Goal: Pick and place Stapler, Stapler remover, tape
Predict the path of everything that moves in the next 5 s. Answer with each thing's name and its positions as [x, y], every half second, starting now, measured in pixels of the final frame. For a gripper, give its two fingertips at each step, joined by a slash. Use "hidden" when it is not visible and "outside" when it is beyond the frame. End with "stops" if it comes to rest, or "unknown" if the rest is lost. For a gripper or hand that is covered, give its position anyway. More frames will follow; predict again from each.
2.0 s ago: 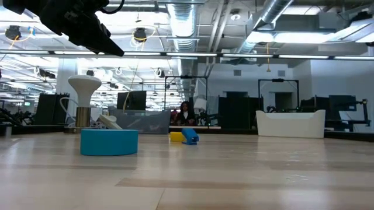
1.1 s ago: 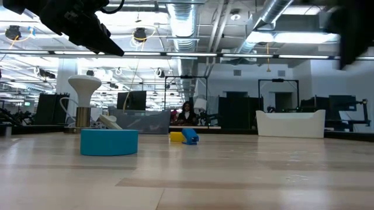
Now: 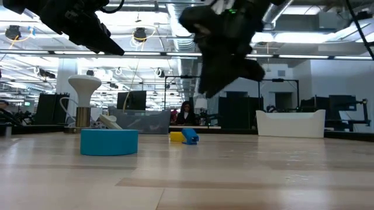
small blue stapler: [190, 136] [190, 136] [190, 136] [190, 136] [190, 136] [185, 136] [181, 136] stops
robot's left gripper: [123, 54]/[123, 54] [123, 54]/[123, 54] [121, 57]/[121, 56] [121, 57]/[121, 56] [121, 57]/[121, 57] [120, 58]/[120, 58] [118, 65]/[118, 65] stops
robot's right gripper: [202, 93]/[208, 97] [190, 113]/[195, 114] [189, 121]/[194, 121] [193, 121]/[198, 123] [193, 122]/[200, 123] [176, 131]/[194, 134] [186, 143]/[194, 142] [205, 125]/[206, 125] [189, 116]/[186, 114] [190, 128]/[186, 124] [180, 125]/[177, 123]

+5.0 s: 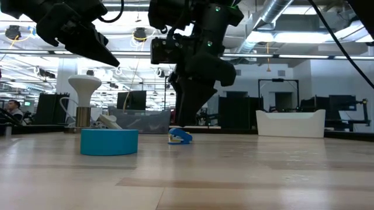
small blue stapler: [180, 136] [180, 136] [181, 136] [191, 118] [202, 97] [241, 86] [271, 92] [288, 103] hidden hidden hidden
robot's left gripper: [118, 65]/[118, 65] [118, 65]/[118, 65] [118, 65]/[118, 65] [118, 65]/[118, 65] [118, 65]/[118, 65] [115, 71]/[115, 71] stops
robot's right gripper: [180, 125]/[177, 123] [179, 134]/[176, 132] [179, 133]/[177, 132] [188, 127]/[186, 127] [199, 97]/[199, 96] [232, 76]/[232, 75] [276, 86]/[277, 85] [288, 108]/[289, 107] [289, 123]/[292, 122] [277, 110]/[281, 109] [223, 70]/[226, 75]

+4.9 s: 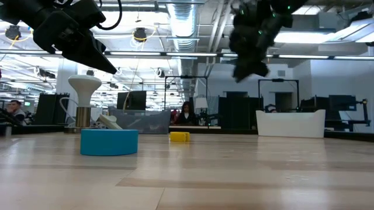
robot's right gripper: [234, 79]/[237, 83] [192, 45]/[192, 51] [183, 91]/[185, 93] [189, 125]/[190, 125] [186, 124]/[187, 123] [183, 128]/[184, 127] [182, 135]/[183, 134] [180, 115]/[180, 115] [180, 112]/[181, 113] [178, 117]/[182, 118] [176, 126]/[181, 125]

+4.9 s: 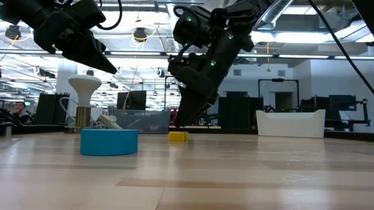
small yellow stapler: [178, 136] [179, 136] [179, 136] [179, 136] [186, 120] [214, 111] [247, 104] [277, 99] [289, 107] hidden hidden
robot's right gripper: [176, 126]/[181, 125] [174, 139]/[180, 138] [177, 140]/[180, 139] [178, 140]/[180, 139] [182, 124]/[183, 124] [206, 95]/[208, 95] [239, 84]/[241, 83] [277, 103]/[280, 102] [291, 112]/[294, 111] [288, 112]/[292, 110] [283, 111]/[290, 109]

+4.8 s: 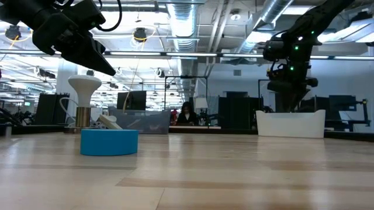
white staple remover: [110, 126] [110, 126] [110, 126] [110, 126] [110, 126] [111, 126] [114, 127] [116, 127] [120, 127] [122, 128] [125, 128]
robot's left gripper: [114, 74]/[114, 74] [114, 74]/[114, 74] [114, 74]/[114, 74] [111, 73]/[109, 72] [100, 106]/[89, 105] [107, 125]/[98, 125] [108, 123]/[101, 122] [109, 120]/[106, 120] [109, 119]/[109, 119] [121, 101]/[121, 101] [124, 81]/[121, 81]
robot's right gripper: [285, 111]/[292, 109] [267, 103]/[272, 102] [211, 37]/[213, 43] [222, 28]/[223, 32] [245, 49]/[245, 50] [245, 50]/[246, 51] [245, 50]/[246, 51] [245, 50]/[246, 51] [250, 54]/[250, 54] stops

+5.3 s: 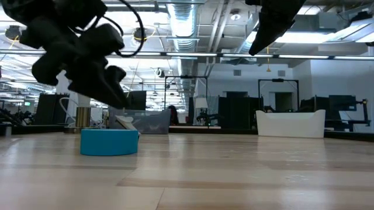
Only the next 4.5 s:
white staple remover: [127, 128] [130, 129] [134, 129] [137, 130] [138, 127] [142, 122] [149, 83] [145, 70] [139, 82] [140, 91]
robot's left gripper: [128, 104]/[121, 104] [126, 122]/[116, 122] [129, 119]/[121, 119] [138, 133]/[130, 134] [139, 133]/[134, 134] [138, 132]/[137, 132] [155, 81]/[155, 81] [146, 66]/[147, 66] [143, 79]/[143, 79] [142, 89]/[142, 89]

